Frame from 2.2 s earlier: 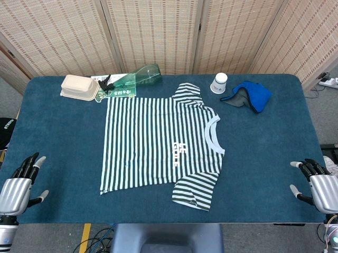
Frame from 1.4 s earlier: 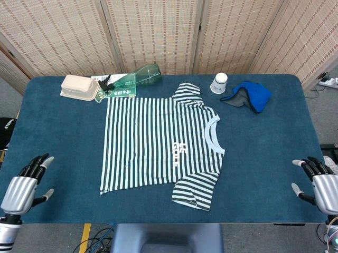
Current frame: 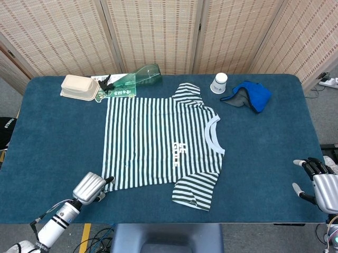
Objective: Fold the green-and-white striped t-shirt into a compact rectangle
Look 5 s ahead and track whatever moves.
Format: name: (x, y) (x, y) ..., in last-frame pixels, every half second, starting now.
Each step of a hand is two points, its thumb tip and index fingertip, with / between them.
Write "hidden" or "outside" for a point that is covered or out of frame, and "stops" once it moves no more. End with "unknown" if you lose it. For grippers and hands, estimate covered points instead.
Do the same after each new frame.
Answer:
green-and-white striped t-shirt: (163, 144) (163, 144) (163, 144) (163, 144) (163, 144) (163, 144) (163, 144) (163, 144) (163, 144) (163, 144) (161, 154)
left robot hand: (104, 195)/(114, 181) (106, 197)/(116, 182) (107, 192)/(115, 178) (108, 187)/(115, 179) (111, 184)/(116, 180) (112, 183)/(117, 180) (112, 183)/(117, 180) (112, 183)/(117, 180) (111, 183)/(116, 180) (109, 183)/(113, 180) (96, 194)/(100, 190)
right robot hand: (294, 184)/(294, 162) (294, 183)/(294, 161) (294, 184)/(294, 162) (294, 184)/(295, 162) (286, 183)/(284, 162) (258, 182)/(252, 164) (235, 181)/(227, 167) (222, 181)/(214, 169) (214, 180)/(206, 170) (212, 180)/(206, 174) (219, 189)/(213, 182)

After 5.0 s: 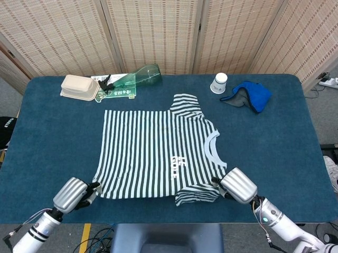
green-and-white striped t-shirt: (161, 154) (158, 171) (156, 181) (158, 169) (159, 166) (160, 163) (160, 161) stops
left robot hand: (96, 194)/(100, 190) (80, 211)/(84, 206) (76, 221)/(80, 216) (86, 197)/(90, 192) (97, 170)/(101, 165) (106, 155)/(109, 151) (110, 145)/(114, 141) (110, 139)/(115, 134) (108, 136)/(112, 129) (103, 135)/(110, 120) (98, 135)/(105, 116)
right robot hand: (219, 189)/(213, 182) (227, 209)/(221, 202) (229, 218)/(223, 211) (222, 198)/(217, 191) (217, 181)/(211, 174) (216, 168)/(211, 161) (214, 159)/(209, 152) (212, 155)/(207, 148) (211, 151)/(207, 145) (211, 148)/(206, 139) (210, 148)/(203, 130)

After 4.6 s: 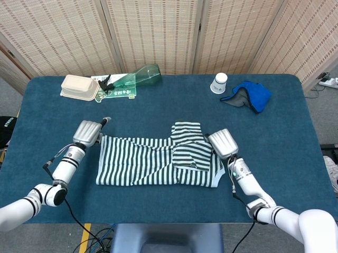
left robot hand: (101, 135)/(110, 118) (97, 135)/(104, 116) (91, 134)/(98, 114) (89, 138)/(97, 118) (87, 139)/(94, 119) (85, 139)/(92, 119) (81, 141)/(87, 121) (76, 149)/(83, 128) (73, 155)/(80, 133) (71, 158)/(78, 137) (70, 160)/(76, 139)
right robot hand: (211, 148)/(205, 138) (210, 148)/(202, 129) (213, 150)/(200, 120) (213, 171)/(205, 158) (208, 170)/(202, 161) (206, 168)/(201, 160) (204, 149)/(200, 141) (199, 130)/(195, 121) (196, 124)/(191, 110) (193, 123)/(187, 107) (187, 125)/(181, 113)

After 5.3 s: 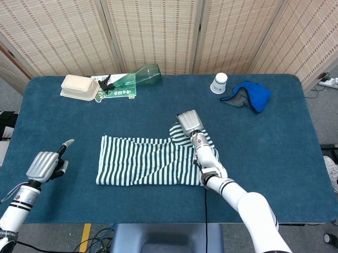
left robot hand: (67, 162)/(73, 140) (66, 163)/(71, 142) (63, 164)/(69, 143) (62, 165)/(67, 143) (62, 166)/(68, 144) (62, 167)/(68, 146) (63, 169)/(69, 148) (63, 170)/(69, 148) (61, 170)/(68, 148) (61, 171)/(67, 149) (63, 172)/(70, 151)
right robot hand: (183, 127)/(178, 116) (182, 126)/(176, 116) (182, 125)/(178, 118) (184, 124)/(180, 117) (181, 129)/(177, 121) (183, 144)/(178, 136) (185, 162)/(179, 151) (190, 161)/(179, 143) (192, 149)/(181, 130) (193, 148)/(185, 135) (201, 156)/(195, 146)

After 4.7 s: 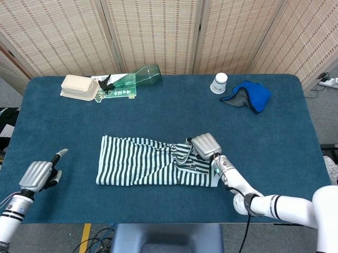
left robot hand: (61, 171)/(67, 150) (64, 172)/(71, 151) (69, 171)/(77, 151) (75, 168)/(85, 150) (86, 160)/(97, 148) (93, 159)/(105, 148) (99, 160)/(109, 149) (105, 161)/(116, 151) (107, 161)/(116, 152) (109, 160)/(115, 154) (108, 159)/(113, 153)
right robot hand: (194, 151)/(187, 140) (206, 159)/(200, 150) (218, 155)/(210, 145) (231, 155)/(222, 143) (242, 163)/(234, 149) (245, 164)/(238, 150) (246, 166)/(239, 151) (249, 166)/(242, 152) stops

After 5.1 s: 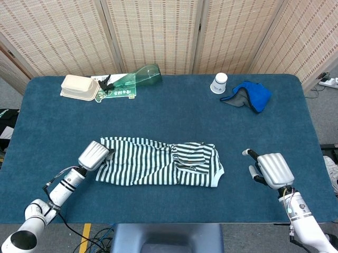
green-and-white striped t-shirt: (158, 163) (157, 163) (144, 164) (129, 164) (123, 164) (136, 164) (148, 164) (151, 163) stops
left robot hand: (108, 159)/(113, 153) (103, 159)/(108, 153) (86, 158)/(90, 152) (69, 157)/(73, 150) (73, 156)/(78, 149) (109, 155)/(114, 147) (145, 155)/(150, 148) (164, 159)/(169, 151) (169, 158)/(174, 150) (172, 152)/(181, 130) (161, 153)/(171, 132)
right robot hand: (250, 167)/(243, 153) (250, 167)/(243, 153) (249, 167)/(242, 153) (248, 168)/(241, 154) (251, 168)/(244, 154) (261, 168)/(254, 153) (269, 168)/(262, 152) (271, 168)/(265, 152) (275, 168)/(269, 152) stops

